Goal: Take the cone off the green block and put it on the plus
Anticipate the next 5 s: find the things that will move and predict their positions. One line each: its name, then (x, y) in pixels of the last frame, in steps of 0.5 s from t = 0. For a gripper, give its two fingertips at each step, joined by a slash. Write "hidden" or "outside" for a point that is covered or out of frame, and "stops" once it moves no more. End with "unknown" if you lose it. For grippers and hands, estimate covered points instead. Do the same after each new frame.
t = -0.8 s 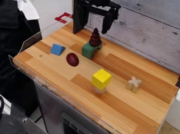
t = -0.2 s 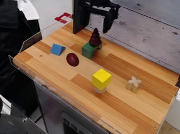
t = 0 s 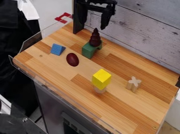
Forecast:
dark red ridged cone: (95, 38) (95, 38) (95, 38) (96, 38) (96, 35) (109, 35) (124, 53) (134, 69) (134, 69) (136, 71) (137, 72)
black robot gripper: (82, 24)/(102, 29) (82, 27)/(101, 33) (83, 31)/(102, 36) (88, 37)/(102, 39) (89, 34)/(101, 36) (102, 34)/(115, 37) (116, 51)/(130, 55) (126, 67)/(139, 73) (126, 67)/(140, 73) (129, 69)/(142, 74) (129, 71)/(144, 77)

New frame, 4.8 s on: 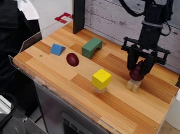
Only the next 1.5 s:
black robot gripper: (130, 70)/(143, 75) (127, 72)/(145, 79) (126, 64)/(148, 72) (127, 42)/(152, 49)

